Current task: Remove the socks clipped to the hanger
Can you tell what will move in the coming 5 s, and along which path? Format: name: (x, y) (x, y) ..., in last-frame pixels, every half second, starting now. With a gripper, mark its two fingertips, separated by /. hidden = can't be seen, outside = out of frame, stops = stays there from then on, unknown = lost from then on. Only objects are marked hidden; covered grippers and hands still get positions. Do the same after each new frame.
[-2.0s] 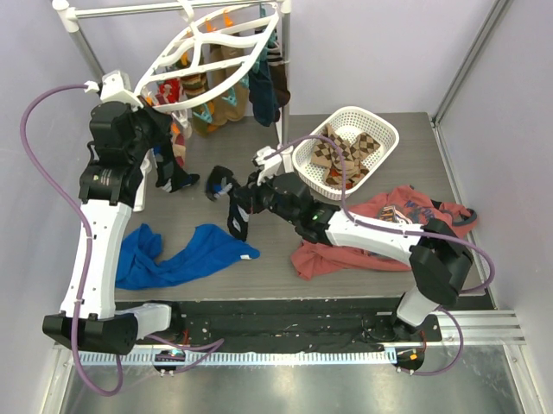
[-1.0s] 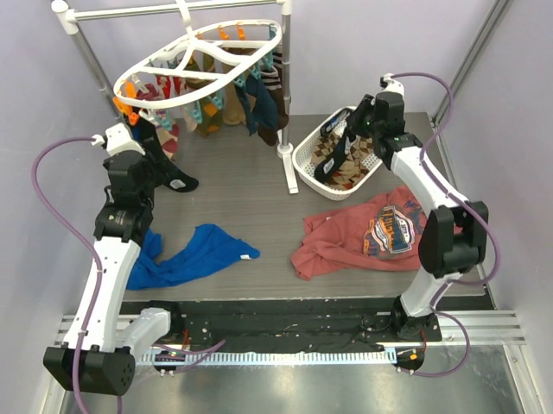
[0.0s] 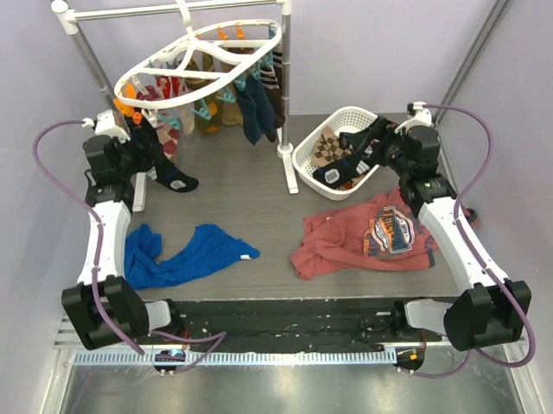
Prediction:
black sock with blue and white markings: (162, 160) (162, 160) (161, 160) (161, 164) (176, 172) (190, 173) (193, 173) (202, 174) stops
tan sock with maroon and purple stripes: (163, 126) (163, 126) (162, 126) (157, 128) (169, 142) (165, 148) (167, 155) (160, 158) (174, 163) (164, 159) (171, 158)
tan sock with maroon and purple stripes: (159, 122) (159, 122) (158, 122) (155, 123) (167, 136) (164, 142) (165, 148) (162, 152) (171, 155) stops
robot's left gripper: (137, 153)/(160, 145) (135, 153)/(155, 146) (142, 150)/(146, 148) (154, 155)/(155, 155) (175, 166)/(175, 165) (189, 164)/(189, 164) (197, 165)/(198, 164) (160, 160)/(178, 146) (136, 146)/(157, 129) (139, 132)/(156, 117) (146, 121)/(151, 116)
robot's right gripper: (351, 137)/(373, 144) (352, 140)/(374, 147) (351, 140)/(372, 146) (307, 161)/(328, 161) (276, 178)/(297, 171) (213, 206)/(237, 186) (193, 187)/(212, 173) (208, 178)/(209, 177) (212, 174)/(213, 173) (210, 176)/(211, 175) (208, 177)/(209, 176)

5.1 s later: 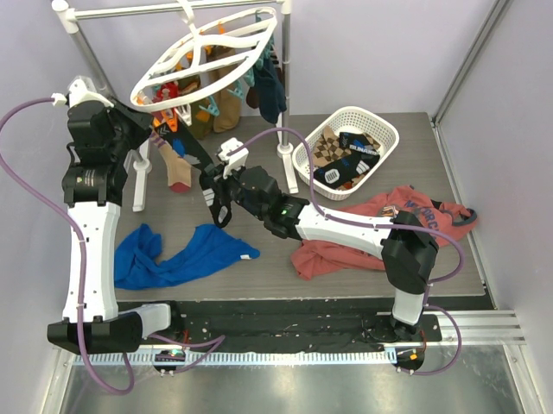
white oval clip hanger: (206, 62) (207, 62) (210, 62) (209, 62) (210, 60) (211, 59) (211, 59) (212, 59) (215, 59) (218, 59) (220, 59)
black sock with blue and white markings: (204, 172) (210, 177) (225, 169) (224, 169) (223, 171) (237, 177) (316, 160) (344, 158) (348, 162) (349, 160) (350, 159)
tan sock with maroon and purple stripes: (174, 159) (163, 158) (191, 165) (181, 162) (176, 159) (175, 158) (179, 162) (183, 164) (185, 165) (185, 166) (195, 168)
tan sock with maroon and purple stripes: (172, 153) (168, 151) (190, 153) (183, 152) (180, 150) (179, 150) (182, 152) (186, 154) (187, 155) stops
robot's left gripper: (147, 117)/(149, 115) (148, 118)/(148, 117) (146, 131)/(162, 117) (161, 127)/(175, 114) (167, 121)/(172, 116) (167, 114)/(168, 113) (169, 114)/(170, 113) (175, 115)/(176, 114) (180, 116)/(181, 115) (187, 117)/(188, 117) (200, 114)/(201, 114)
robot's right gripper: (208, 178)/(209, 177) (215, 184)/(216, 184) (234, 174)/(235, 174) (232, 175)/(233, 174) (229, 177)/(231, 176) (237, 183)/(238, 183) (326, 143)/(327, 143) (349, 148)/(351, 149) (349, 140)/(364, 150) (320, 126)/(341, 130) (215, 166)/(236, 157)

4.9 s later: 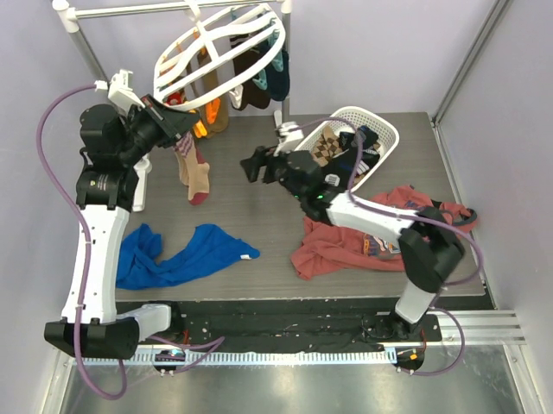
tan sock with maroon and purple stripes: (193, 167) (200, 169) (203, 167) (205, 165) (203, 170) (203, 174) (203, 175) (204, 177) (214, 188) (294, 156) (338, 151)
robot's left gripper: (196, 116)/(197, 115) (211, 114)/(212, 114) (203, 119)/(211, 115) (166, 130)/(186, 119) (153, 142)/(173, 129) (154, 133)/(171, 122) (163, 126)/(180, 115) (169, 121)/(180, 114) (174, 115)/(175, 115) (177, 116)/(178, 115) (182, 116)/(184, 115)
robot's right gripper: (243, 162)/(264, 156) (183, 166)/(205, 155) (198, 161)/(199, 161) (202, 153)/(202, 153) (202, 166)/(202, 166) (200, 172)/(201, 172) (200, 172)/(201, 172) (200, 173)/(200, 173) (204, 176)/(205, 176) (284, 140)/(285, 140) (343, 136)/(350, 139)

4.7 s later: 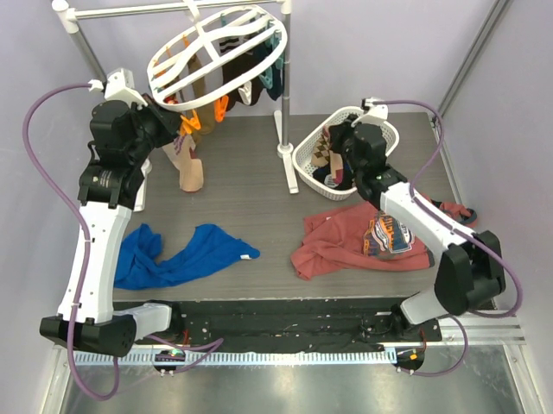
tan sock with maroon and purple stripes: (335, 152) (341, 149) (345, 150) (346, 157) stops
robot's left gripper: (179, 115)/(180, 115) (184, 116)/(186, 115) (187, 116)/(188, 116) (186, 116)/(188, 116) (187, 117)/(188, 116) (191, 117)/(193, 116) (193, 117)/(194, 117) (175, 121)/(191, 113) (144, 126)/(163, 116) (135, 134)/(152, 125) (155, 127)/(170, 120)
robot's right gripper: (333, 129)/(333, 129) (335, 129)/(349, 134) (339, 127)/(356, 132) (339, 138)/(356, 142) (279, 156)/(295, 153) (202, 167)/(217, 159) (185, 160)/(200, 154) (192, 156)/(193, 156) (190, 160)/(190, 160) (179, 165)/(180, 164) (179, 166)/(179, 165)

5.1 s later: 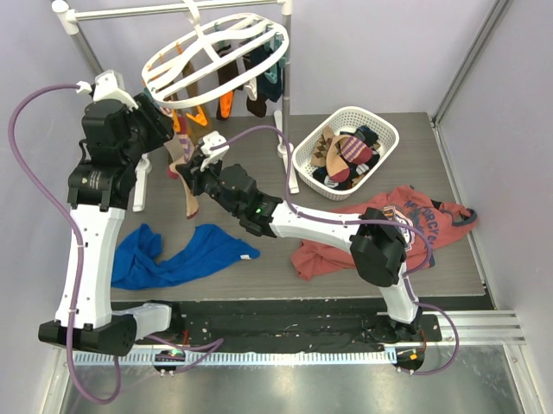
robot's left gripper: (155, 126)/(171, 119) (153, 123)/(171, 116) (142, 126)/(156, 119) (135, 125)/(151, 118) (141, 126)/(156, 119) (159, 117)/(173, 111) (164, 116)/(178, 111) (149, 115)/(166, 108) (149, 118)/(162, 113) (158, 116)/(171, 111) (162, 117)/(177, 110)

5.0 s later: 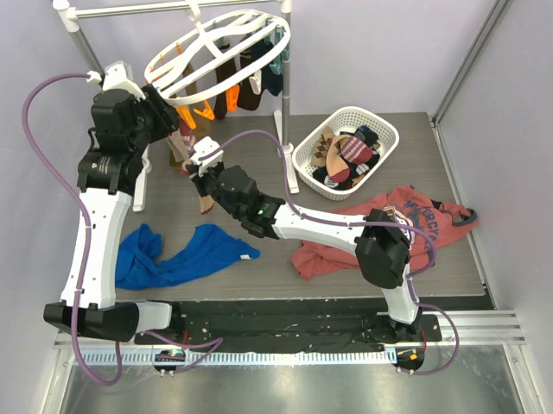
tan sock with maroon and purple stripes: (195, 166) (195, 165) (194, 165) (195, 165) (194, 163) (194, 169) (210, 183) (275, 170) (335, 145) (348, 144) (344, 150)
robot's left gripper: (162, 117)/(177, 110) (164, 115)/(180, 108) (169, 112)/(187, 106) (172, 110)/(191, 103) (168, 107)/(183, 102) (168, 100)/(170, 99) (164, 101)/(174, 98) (145, 129)/(179, 117) (161, 181)/(192, 174) (182, 192)/(209, 188) (193, 196)/(219, 195)
robot's right gripper: (189, 165)/(189, 165) (187, 164)/(188, 163) (189, 163)/(189, 163) (189, 163)/(190, 162) (190, 163)/(190, 162) (190, 162)/(190, 162) (200, 167)/(200, 167) (269, 163)/(269, 163) (351, 117)/(352, 117) (345, 133)/(354, 138) (332, 128)/(355, 143)

